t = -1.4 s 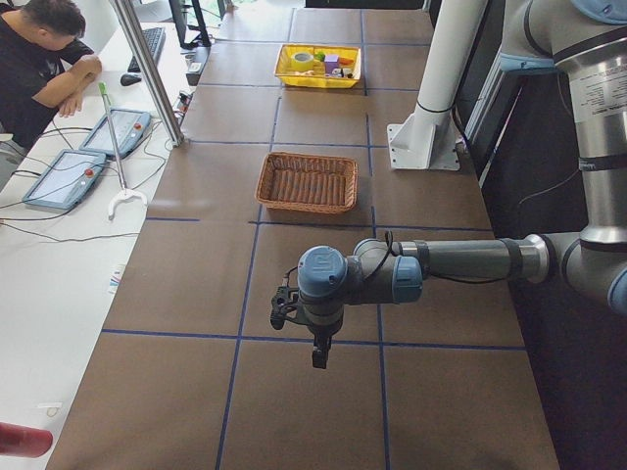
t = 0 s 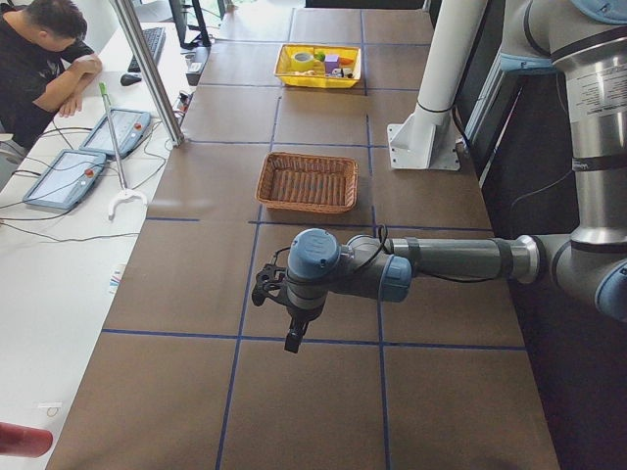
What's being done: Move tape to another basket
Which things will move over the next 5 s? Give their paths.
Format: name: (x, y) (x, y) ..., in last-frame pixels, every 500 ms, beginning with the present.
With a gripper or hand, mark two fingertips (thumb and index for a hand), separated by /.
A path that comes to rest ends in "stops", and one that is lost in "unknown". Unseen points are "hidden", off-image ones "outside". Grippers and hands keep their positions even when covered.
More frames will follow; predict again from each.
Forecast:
yellow tape roll: (303, 62) (303, 62) (303, 62) (303, 62) (303, 62) (303, 62) (303, 62) (304, 62) (300, 56) (294, 51) (289, 47)
hand on the right: (90, 55)/(100, 62) (89, 55)/(99, 60) (87, 55)/(98, 58) (84, 53)/(93, 53) (79, 50)/(83, 44) (76, 50)/(79, 43) (74, 52)/(76, 44) (76, 47)/(77, 39) (65, 47)/(61, 39) (58, 47)/(53, 38) (57, 47)/(52, 38)
robot's left gripper: (295, 345)/(307, 311) (291, 336)/(304, 302) (291, 335)/(304, 301) (291, 335)/(304, 301) (291, 335)/(304, 301) (291, 335)/(304, 302) (291, 336)/(304, 302) (291, 336)/(304, 302) (291, 335)/(304, 302) (286, 330)/(301, 297) (278, 303)/(293, 273)
robot's right gripper: (313, 1)/outside (296, 22)/(289, 15) (298, 41)/(291, 34) (299, 45)/(292, 38) (296, 53)/(289, 45) (298, 57)/(291, 49) (300, 61)/(294, 54) (300, 60)/(298, 58) (298, 56)/(296, 55) (292, 49)/(292, 48) (287, 49)/(288, 48)

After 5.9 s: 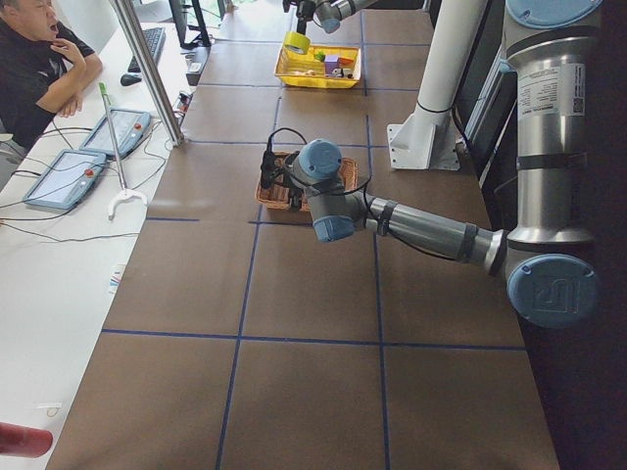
yellow tape roll: (297, 43) (311, 37) (324, 30) (337, 25) (351, 26) (357, 28) (362, 31) (366, 33) (368, 37) (370, 41) (371, 44)
hand on the right: (54, 49)/(52, 40) (75, 51)/(80, 51) (89, 52)/(100, 59) stops
robot's left gripper: (289, 201)/(292, 171) (306, 138)/(305, 108) (328, 99)/(328, 68) (346, 67)/(345, 37) (358, 47)/(357, 17) (362, 49)/(360, 20) (364, 48)/(362, 20) (366, 46)/(363, 18) (367, 44)/(365, 16) stops
robot's right gripper: (296, 48)/(296, 49) (308, 44)/(308, 46) (323, 41)/(322, 44) (335, 37)/(335, 41) (350, 40)/(349, 45) (360, 39)/(359, 44) (363, 42)/(362, 47) (365, 48)/(365, 53) (367, 54)/(366, 59) (369, 59)/(368, 64) (370, 60)/(369, 65)

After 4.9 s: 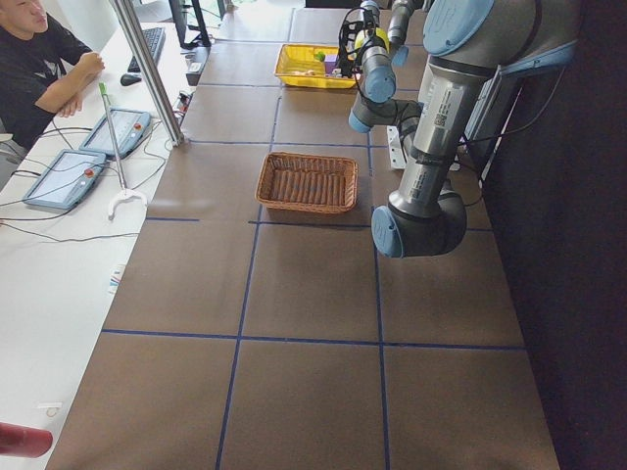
yellow tape roll: (371, 44) (371, 44) (371, 43) (371, 43) (371, 43) (371, 42) (371, 40) (356, 49) (340, 67) (330, 96) (327, 125)
robot's left gripper: (369, 43)/(367, 15) (371, 43)/(368, 15) (372, 43)/(369, 16) (371, 35)/(369, 21) (370, 31)/(370, 25) (371, 30)/(370, 24) (371, 28)/(370, 22) (358, 33)/(358, 27) (341, 57)/(340, 51) (328, 86)/(327, 80) (323, 120)/(322, 115)
robot's right gripper: (370, 60)/(369, 65) (370, 60)/(369, 65) (370, 60)/(369, 65) (370, 60)/(369, 65) (371, 55)/(370, 65) (372, 45)/(368, 70) (371, 44)/(366, 68) (370, 39)/(365, 64) (354, 49)/(350, 69) (322, 53)/(323, 63) (310, 51)/(311, 53)

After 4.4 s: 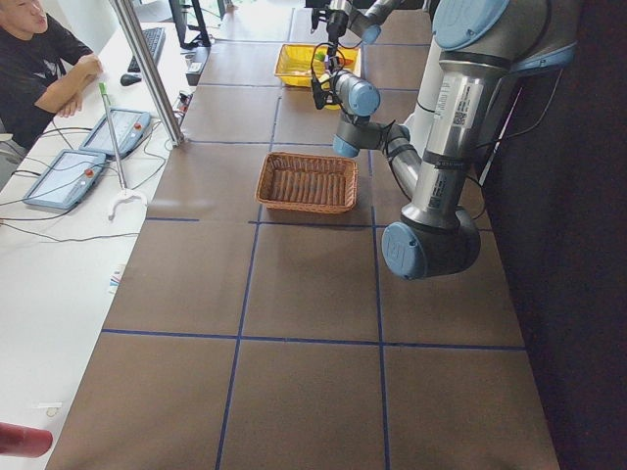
yellow tape roll: (331, 88) (328, 118) (324, 147) (320, 169) (315, 179) (314, 183) (313, 186) hidden hidden hidden (313, 186)
robot's left gripper: (330, 78)/(329, 73) (324, 112)/(323, 106) (321, 145)/(321, 140) (318, 168)/(318, 164) (314, 178)/(314, 174) (312, 180)/(315, 167) (295, 192)/(306, 175) (268, 246)/(286, 225) (269, 313)/(283, 282) (296, 341)/(305, 306) (311, 352)/(318, 317)
robot's right gripper: (329, 55)/(328, 67) (311, 50)/(312, 54) (310, 51)/(310, 47) (310, 45)/(306, 38) (310, 43)/(306, 36) (310, 42)/(306, 35) (310, 32)/(304, 24) (314, 12)/(306, 5) (324, 4)/outside (328, 5)/outside (327, 5)/outside

